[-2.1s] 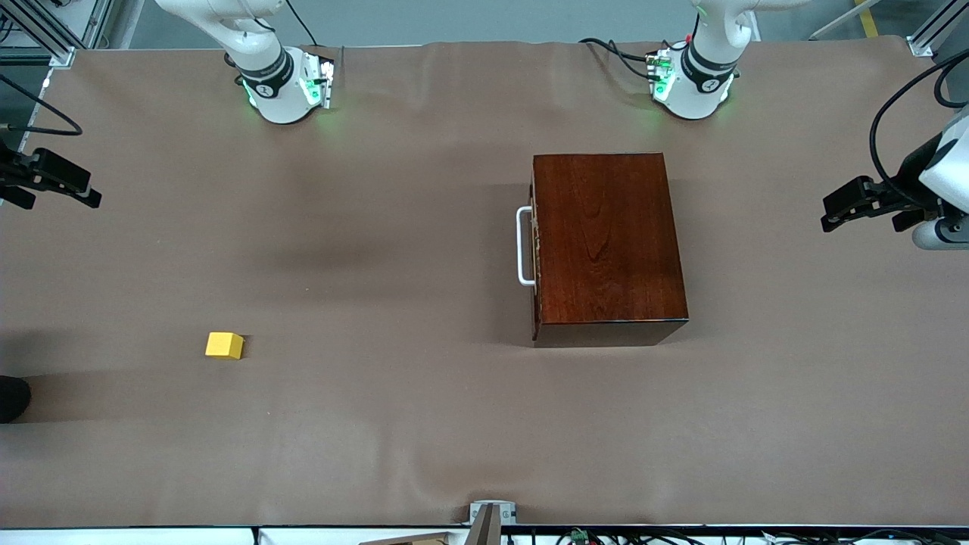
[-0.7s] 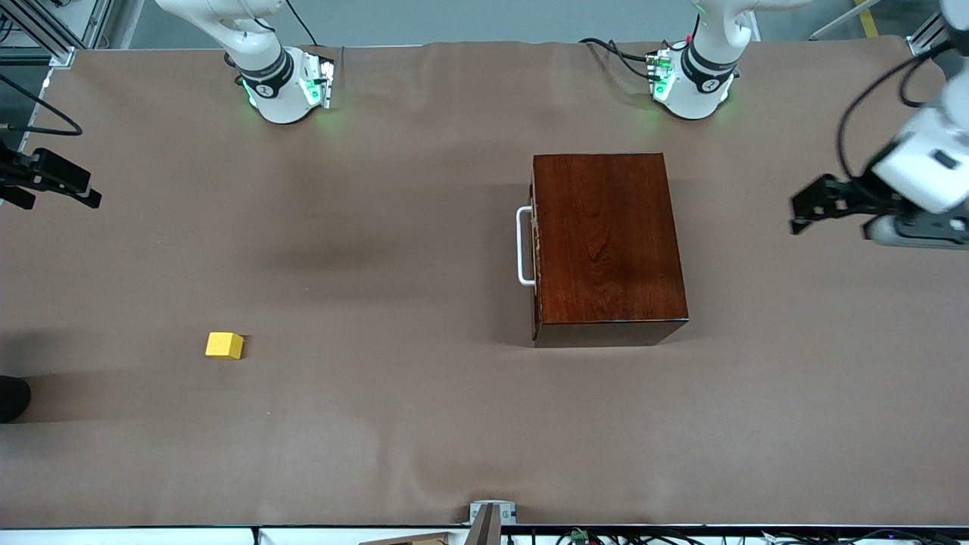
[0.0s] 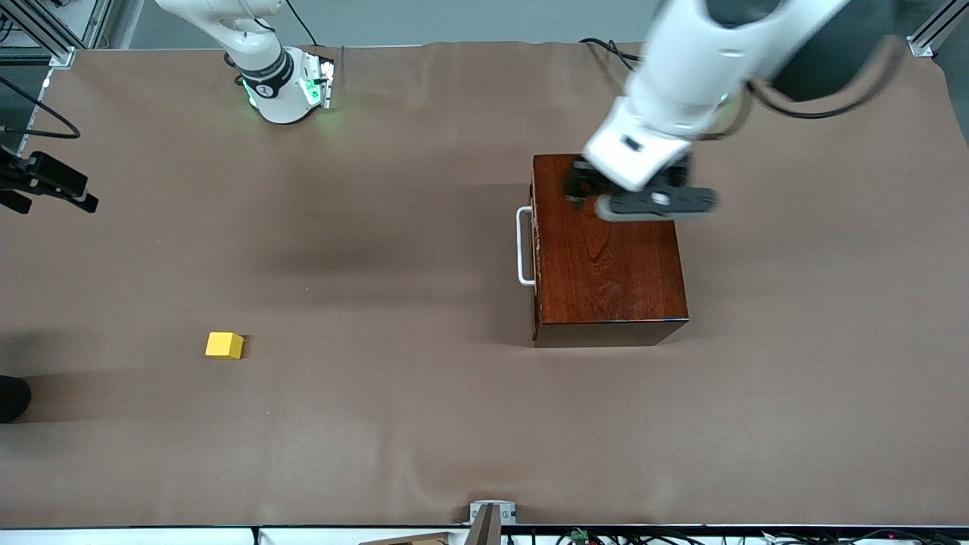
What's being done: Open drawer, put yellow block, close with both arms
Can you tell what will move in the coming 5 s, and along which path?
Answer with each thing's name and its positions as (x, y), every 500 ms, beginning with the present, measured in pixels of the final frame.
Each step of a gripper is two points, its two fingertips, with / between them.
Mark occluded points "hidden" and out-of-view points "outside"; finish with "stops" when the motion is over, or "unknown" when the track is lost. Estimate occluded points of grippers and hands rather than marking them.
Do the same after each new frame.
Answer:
yellow block: (224, 345) (224, 345) (224, 345) (224, 345) (224, 345) (225, 346) (225, 346) (223, 348) (219, 350) (215, 352) (193, 359)
wooden drawer with white handle: (595, 250) (595, 250) (595, 250) (595, 250) (594, 250) (590, 250) (587, 250) (583, 250) (578, 250) (573, 250) (549, 250)
robot's left gripper: (572, 205)/(631, 203) (484, 189)/(536, 189) (470, 212)/(515, 211) (474, 231)/(517, 227) (480, 238)/(521, 235) (484, 247)/(525, 243) (473, 253)/(514, 248) (456, 254)/(498, 250) (453, 254)/(495, 251) (451, 255)/(493, 251) (424, 251)/(467, 250)
robot's right gripper: (31, 208)/(93, 207) (2, 246)/(64, 249) (43, 278)/(96, 283) (114, 312)/(160, 315) (163, 329)/(203, 332) (176, 338)/(215, 340) (187, 346)/(229, 345) (191, 347)/(231, 347) (195, 344)/(234, 346) (204, 347)/(227, 348) (179, 359)/(204, 358)

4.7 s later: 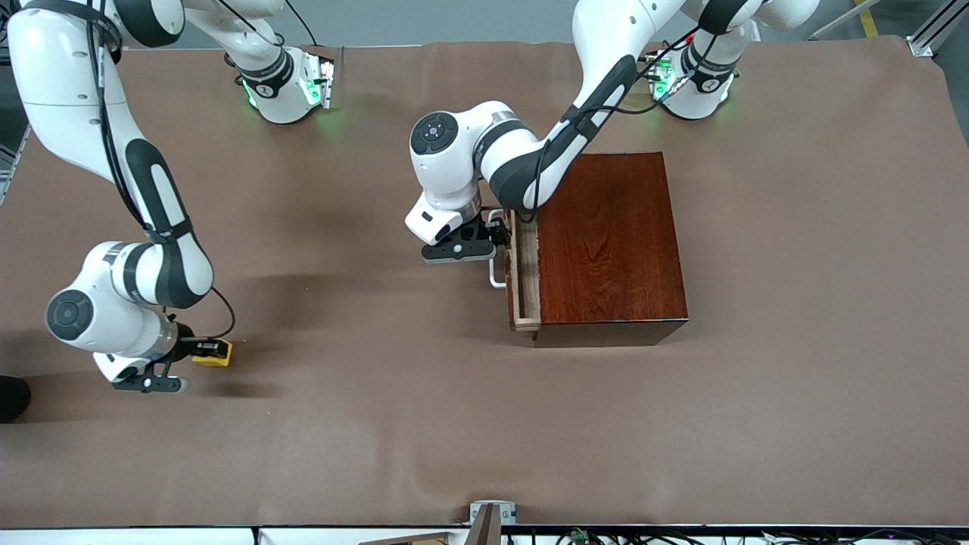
yellow block: (213, 353) (183, 362) (165, 371) (154, 376) (194, 357) (233, 337) (295, 316) (368, 293) (442, 271) (473, 266) (496, 263)
wooden drawer with white handle: (571, 250) (539, 250) stops
robot's left gripper: (449, 255)/(492, 251) (417, 250)/(461, 250) (411, 249)/(454, 250) (395, 240)/(439, 243) (430, 240)/(482, 235) (638, 233)/(700, 217) (779, 234)/(837, 218) (785, 228)/(846, 223) stops
robot's right gripper: (198, 352)/(222, 353) (168, 362)/(194, 358) (146, 373)/(175, 364) (134, 380)/(164, 368) (130, 375)/(159, 361) (184, 353)/(209, 332) (318, 317)/(329, 289) (417, 289)/(417, 263) (462, 276)/(458, 251) (478, 279)/(475, 254) (500, 275)/(498, 251)

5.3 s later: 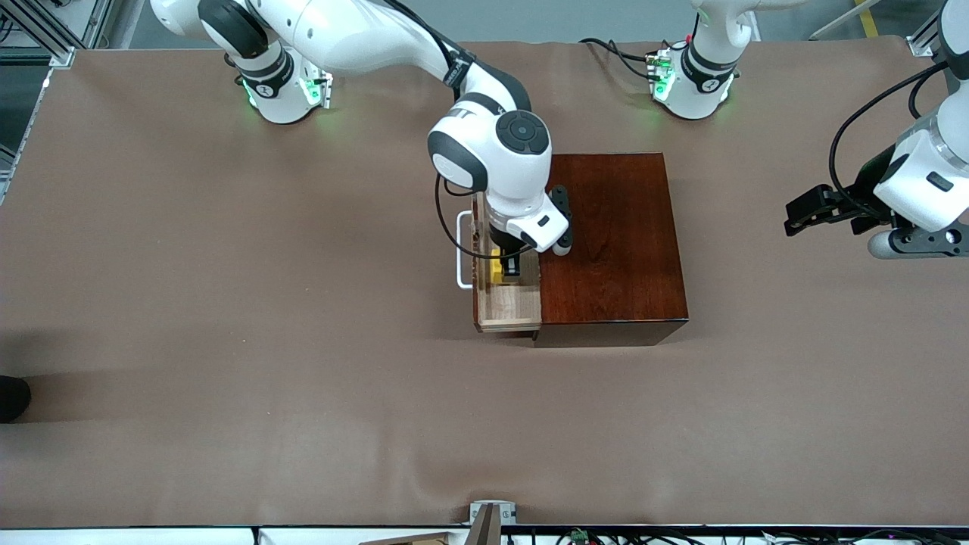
yellow block: (503, 265) (509, 266) (510, 268) (510, 268) (510, 268) (510, 268) (510, 268) (510, 268) (510, 268) (516, 268) (538, 266)
wooden drawer with white handle: (538, 250) (538, 250) (538, 250) (538, 250) (538, 250) (538, 250) (538, 250) (538, 250) (538, 250) (544, 250) (570, 250)
robot's left gripper: (790, 231)/(852, 229) (784, 232)/(845, 231) (778, 232)/(839, 231) (760, 229)/(821, 231) (708, 221)/(765, 230) (592, 177)/(640, 211) (471, 151)/(491, 202) (438, 200)/(441, 243) (448, 234)/(448, 273) (467, 228)/(468, 268) (499, 230)/(500, 270)
robot's right gripper: (506, 279)/(505, 255) (512, 283)/(512, 256) (507, 285)/(508, 246) (467, 286)/(481, 245) (306, 346)/(347, 305) (146, 355)/(205, 322) (50, 283)/(117, 262) (13, 230)/(81, 218) (42, 218)/(103, 212) (43, 216)/(104, 211) (46, 196)/(105, 196)

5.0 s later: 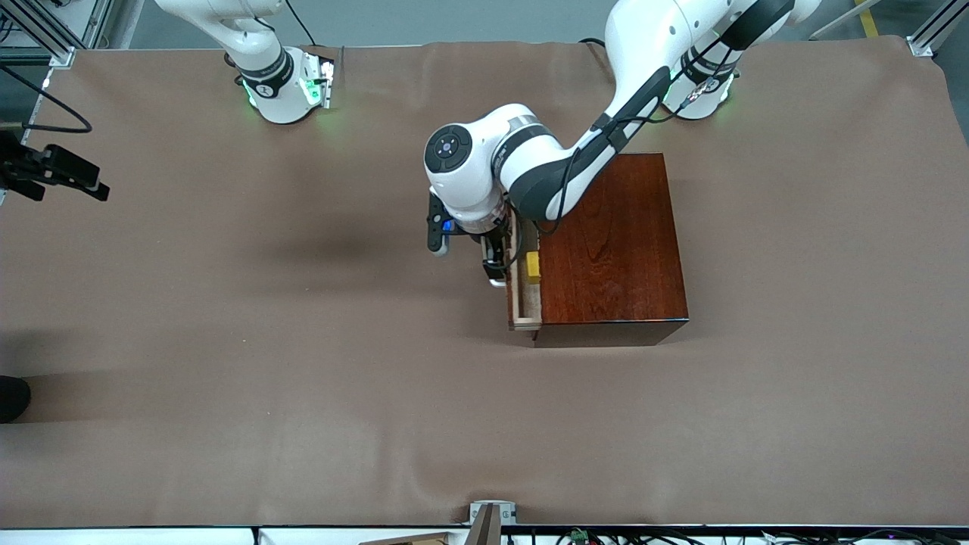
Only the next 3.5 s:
wooden drawer with white handle: (571, 250) (595, 250) stops
robot's left gripper: (501, 231)/(502, 271) (528, 233)/(531, 273) (525, 236)/(530, 276) (477, 223)/(497, 257) (507, 220)/(558, 228) (653, 247)/(714, 233) (787, 237)/(852, 235) (809, 210)/(874, 212)
robot's right gripper: (45, 195)/(105, 195) (35, 186)/(96, 186) (33, 187)/(93, 188) (37, 190)/(96, 192) (22, 188)/(84, 190) (31, 194)/(92, 196) (21, 197)/(80, 201) (32, 201)/(92, 203)

